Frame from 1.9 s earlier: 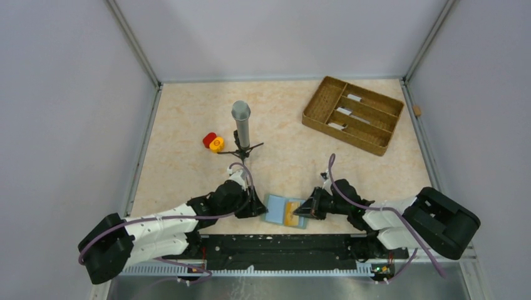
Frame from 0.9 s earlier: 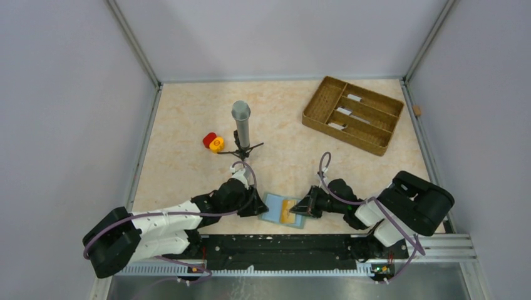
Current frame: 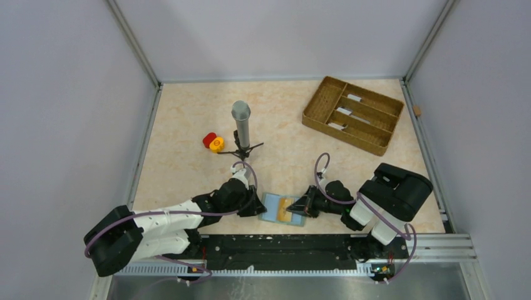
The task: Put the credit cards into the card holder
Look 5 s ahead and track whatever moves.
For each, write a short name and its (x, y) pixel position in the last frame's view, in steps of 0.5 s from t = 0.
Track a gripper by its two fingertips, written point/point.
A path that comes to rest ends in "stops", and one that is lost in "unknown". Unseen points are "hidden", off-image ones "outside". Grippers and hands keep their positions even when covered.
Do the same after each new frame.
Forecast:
robot's left gripper: (261, 210)/(266, 209) (262, 210)/(265, 210) (263, 210)/(264, 210) (264, 210)/(264, 210) (265, 210)/(265, 210) (264, 211)/(264, 211) (264, 210)/(265, 210) (246, 202)/(264, 199) (230, 182)/(250, 179) (227, 176)/(246, 175) (225, 179)/(245, 178)
robot's right gripper: (287, 208)/(287, 208) (285, 209)/(285, 209) (280, 207)/(282, 208) (279, 203)/(288, 205) (282, 207)/(291, 208) (276, 210)/(284, 210) (274, 206)/(284, 206) (293, 167)/(311, 164) (323, 131)/(340, 127) (326, 129)/(341, 122) (325, 131)/(338, 123)

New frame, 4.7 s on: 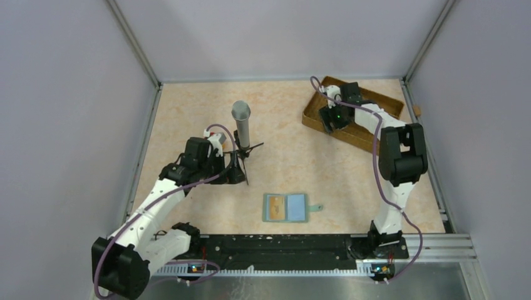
gold credit card: hidden hidden hidden hidden hidden hidden (299, 194) (287, 222) (284, 222) (281, 218) (279, 214)
robot's left gripper: (225, 178)/(245, 178) (225, 179)/(244, 178) (224, 179)/(244, 178) (222, 176)/(242, 176) (225, 177)/(244, 177) (228, 173)/(246, 176) (258, 189)/(271, 200) (272, 201)/(280, 212) (278, 219)/(279, 223) (282, 225)/(282, 225) (276, 215)/(276, 215)
robot's right gripper: (325, 131)/(338, 123) (325, 131)/(337, 124) (328, 127)/(334, 123) (329, 126)/(333, 123) (333, 121)/(335, 120) (338, 110)/(338, 110) (321, 134)/(322, 134) (287, 213)/(287, 213) (281, 216)/(281, 216) (282, 218)/(282, 217) (296, 207)/(307, 205)

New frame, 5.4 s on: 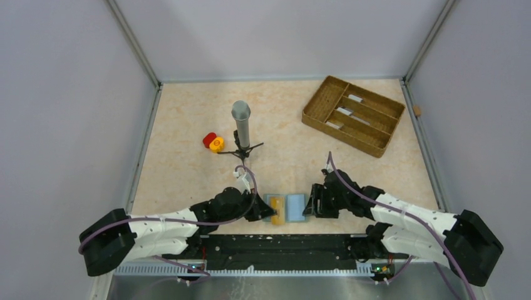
gold credit card: (278, 211) (279, 211) (281, 211) (281, 211) (281, 211) (281, 211) (282, 209) (283, 208) (286, 208) (289, 207) (292, 207)
robot's left gripper: (276, 212)/(276, 212) (277, 211)/(277, 211) (280, 211)/(280, 211) (279, 210)/(279, 210) (279, 211)/(279, 211) (280, 210)/(280, 210) (280, 208)/(280, 208) (282, 207)/(282, 207) (286, 207)/(287, 207) stops
robot's right gripper: (303, 213)/(315, 215) (300, 212)/(308, 213) stops

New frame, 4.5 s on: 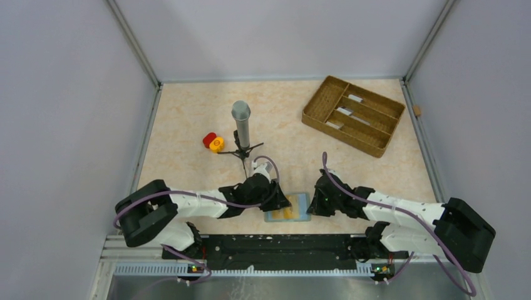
robot's left gripper: (283, 205)/(290, 204) (283, 207)/(291, 207) (290, 208)/(297, 208) (293, 207)/(301, 207) (275, 203)/(287, 202) (264, 205)/(275, 205) (267, 206)/(273, 205) (271, 210)/(276, 209) stops

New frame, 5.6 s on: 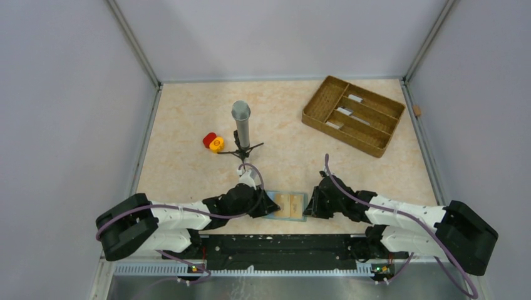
robot's left gripper: (275, 208)/(279, 207) (279, 204)/(283, 203) (289, 205)/(293, 204) (296, 205)/(303, 205) (265, 194)/(283, 196) (233, 178)/(253, 177) (222, 173)/(243, 174) stops
robot's right gripper: (304, 213)/(306, 214) (304, 213)/(306, 214) (304, 213)/(306, 214) (314, 209)/(322, 211) (330, 151)/(350, 156) (338, 116)/(357, 113) (334, 115)/(350, 109) (336, 117)/(349, 111) (337, 118)/(348, 113) (337, 118)/(346, 113) (339, 116)/(343, 114)

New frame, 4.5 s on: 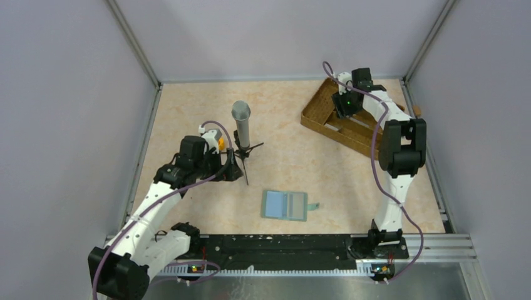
robot's right gripper: (337, 117)/(345, 113) (339, 115)/(343, 113) (345, 108)/(347, 107) (334, 116)/(346, 109) (333, 118)/(344, 112) (335, 117)/(342, 112) (335, 115)/(340, 112) (336, 114)/(338, 112) (337, 111)/(338, 111) (339, 113)/(339, 113) (343, 103)/(343, 103)

